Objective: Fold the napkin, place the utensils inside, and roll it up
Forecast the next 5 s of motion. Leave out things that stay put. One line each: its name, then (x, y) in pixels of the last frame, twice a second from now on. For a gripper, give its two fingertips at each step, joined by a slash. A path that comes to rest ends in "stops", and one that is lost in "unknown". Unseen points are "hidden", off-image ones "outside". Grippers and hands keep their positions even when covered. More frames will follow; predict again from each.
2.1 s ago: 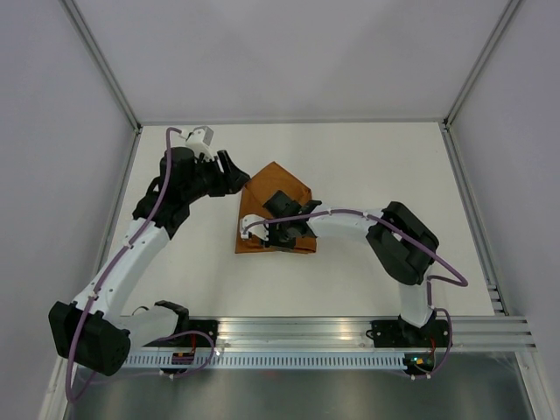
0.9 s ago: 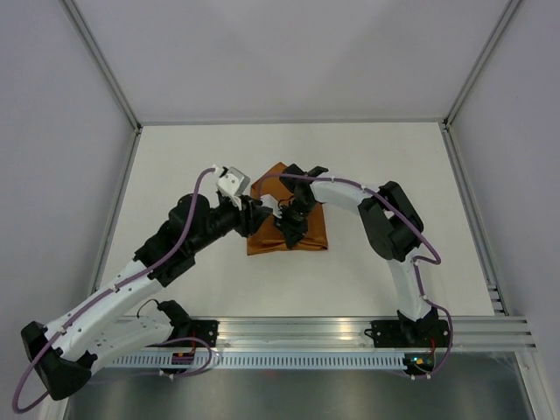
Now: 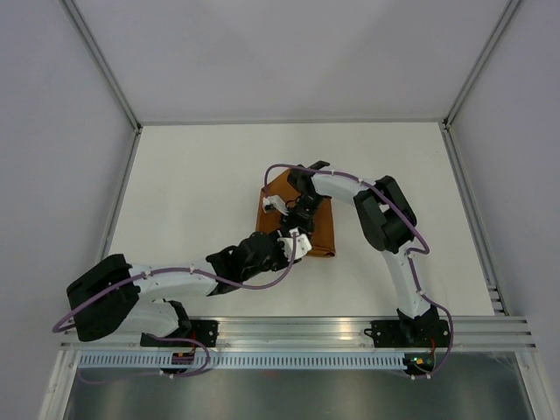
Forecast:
brown cloth napkin: (296, 220) (302, 223) (305, 225) (308, 226) stops
robot's left gripper: (287, 236)/(294, 249) (290, 239)/(297, 257) (291, 243)/(297, 263) (301, 243)/(304, 262) (308, 259)/(308, 260) (312, 259)/(312, 259) stops
robot's right gripper: (296, 252)/(296, 250) (301, 255)/(301, 254) (305, 259)/(306, 258) (309, 260)/(309, 260) (312, 260)/(312, 260) (315, 256)/(318, 251) (314, 229)/(318, 221) (332, 206)/(338, 198) (342, 228)/(349, 214) (324, 261)/(325, 243) (316, 262)/(316, 246)

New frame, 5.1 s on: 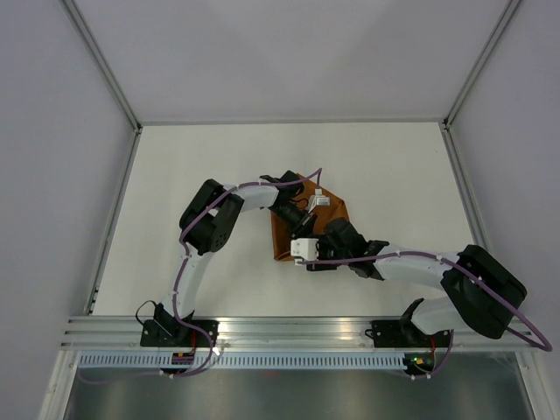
brown cloth napkin: (311, 223) (310, 221) (313, 221) (316, 221) (321, 221) (326, 220) (326, 220) (326, 221) (327, 222) (325, 224) (326, 226)
robot's left gripper: (313, 255)/(313, 255) (312, 253)/(312, 254) (312, 248)/(312, 248) (306, 206)/(308, 207) (288, 204)/(293, 208) (311, 236)/(316, 246) (317, 245)/(319, 258) (324, 244)/(325, 252) (325, 250)/(325, 253) (328, 254)/(328, 256) (327, 255)/(327, 256)
robot's right gripper: (315, 258)/(315, 243) (314, 254)/(314, 249) (315, 255)/(315, 251) (318, 252)/(317, 248) (322, 247)/(322, 245) (325, 249)/(325, 249) (325, 249)/(325, 249) (326, 250)/(326, 249) (327, 251)/(327, 249) (334, 235)/(335, 229) (349, 209)/(353, 202)

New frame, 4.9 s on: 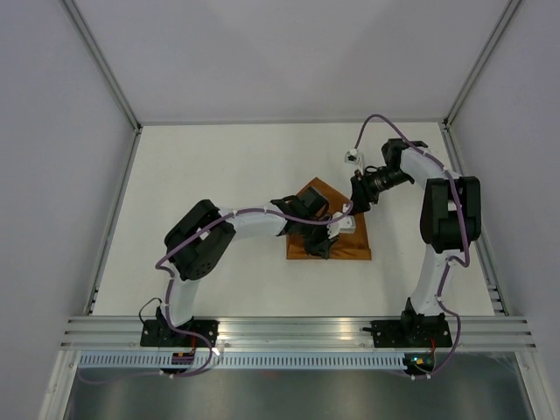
robot's left gripper: (328, 255)/(328, 257) (326, 253)/(326, 254) (324, 255)/(325, 256) (324, 256)/(324, 257) (320, 247)/(322, 249) (293, 211)/(297, 213) (302, 225)/(307, 232) (315, 247)/(318, 258) (324, 249)/(326, 258) (326, 253)/(327, 257) (328, 253)/(328, 256)
robot's right gripper: (345, 214)/(348, 208) (352, 232)/(356, 217) (333, 263)/(335, 244) (327, 257)/(327, 247) (325, 255)/(325, 253) (324, 253)/(323, 251) (325, 252)/(325, 251) (327, 255)/(327, 255) (328, 256)/(328, 255) (329, 257)/(329, 256) (333, 243)/(334, 236)

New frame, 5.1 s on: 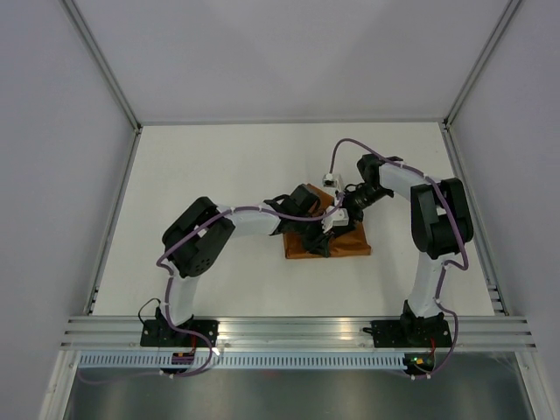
brown cloth napkin: (324, 228) (328, 233) (331, 237) (329, 238) (328, 238) (326, 239) (325, 239) (322, 240) (322, 236) (323, 235) (327, 238)
robot's left gripper: (328, 253)/(328, 255) (341, 256)/(341, 258) (330, 258)/(330, 260) (329, 258)/(329, 260) (329, 258)/(330, 259) (329, 258)/(330, 259) (330, 259)/(330, 260) (329, 261)/(329, 261) (325, 246)/(328, 247) (304, 205)/(308, 207) (309, 232)/(315, 239)
robot's right gripper: (334, 235)/(336, 228) (348, 224)/(357, 212) (352, 218)/(363, 208) (351, 183)/(363, 175) (376, 186)/(387, 173) (350, 267)/(352, 247) (337, 273)/(336, 253) (332, 264)/(332, 251) (330, 261)/(330, 254) stops

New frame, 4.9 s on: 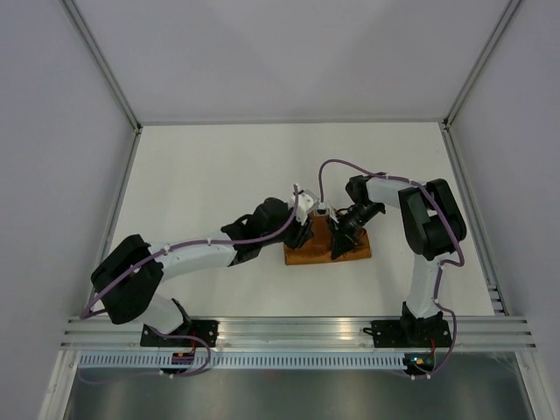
robot's left gripper: (306, 227)/(312, 233) (324, 256)/(327, 266) (328, 258)/(331, 269) (333, 265)/(333, 265) (335, 263)/(335, 263) (335, 261)/(335, 261) (333, 260)/(333, 260) (333, 262)/(333, 262) (329, 259)/(331, 260) (311, 217)/(314, 218) (292, 227)/(298, 231)
robot's right gripper: (332, 258)/(331, 255) (335, 264)/(334, 263) (335, 264)/(334, 263) (337, 265)/(336, 262) (340, 253)/(340, 244) (352, 224)/(355, 212) (350, 261)/(353, 240) (336, 268)/(338, 247) (333, 261)/(334, 257) (330, 256)/(330, 253) (329, 252)/(329, 250)

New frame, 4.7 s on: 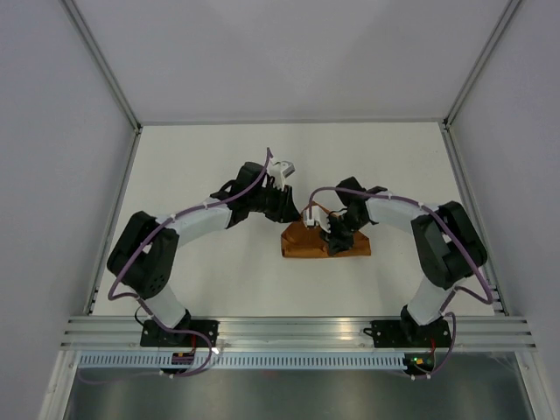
robot's left gripper: (297, 216)/(301, 218) (307, 237)/(313, 245) (320, 241)/(325, 257) (326, 244)/(328, 252) (328, 249)/(328, 249) (330, 247)/(330, 247) (332, 245)/(332, 245) (328, 249)/(328, 249) (325, 252)/(326, 252) (322, 248)/(325, 250) (303, 216)/(307, 219)
robot's right gripper: (329, 253)/(329, 250) (329, 251)/(329, 250) (329, 251)/(329, 249) (329, 251)/(329, 249) (331, 253)/(331, 247) (340, 230)/(342, 221) (352, 232)/(357, 215) (336, 255)/(340, 233) (333, 255)/(334, 240) (332, 252)/(332, 249) (330, 247)/(330, 245)

